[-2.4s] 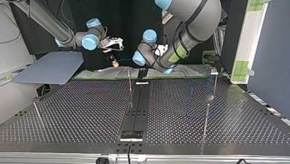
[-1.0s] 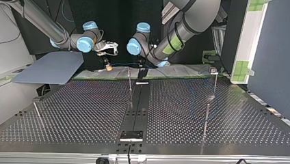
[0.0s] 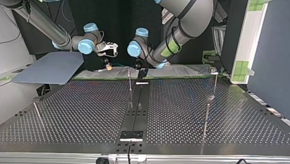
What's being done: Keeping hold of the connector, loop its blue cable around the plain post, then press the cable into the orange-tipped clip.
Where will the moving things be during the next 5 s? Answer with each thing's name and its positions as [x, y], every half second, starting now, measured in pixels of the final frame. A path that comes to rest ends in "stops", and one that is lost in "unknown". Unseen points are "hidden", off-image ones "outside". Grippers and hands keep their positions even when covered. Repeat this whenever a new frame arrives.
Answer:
blue cable with connector: [182, 85] [179, 87] [177, 88] [174, 89] stops
robot's left gripper: [137, 72] [140, 74] [141, 75] [143, 81] [146, 83] [147, 84] [148, 83] [151, 81] [148, 82] [146, 80] [141, 76]
robot's right gripper: [109, 66] [105, 69] [101, 71] [97, 74] [95, 77] [96, 79] [96, 82] [97, 81] stops

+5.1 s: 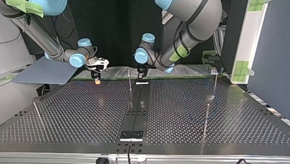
robot's left gripper: [141, 75] [137, 65] [135, 70] [131, 68] [131, 67] [131, 66] [131, 66] [135, 63] [138, 56] [143, 51] [148, 41]
robot's right gripper: [98, 80] [99, 80] [99, 80] [99, 80] [99, 80] [99, 80] [99, 80] [101, 79] [97, 79] [86, 86] [81, 91]

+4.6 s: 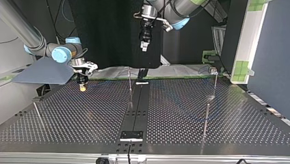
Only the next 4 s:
robot's left gripper: [143, 49] [150, 40] stops

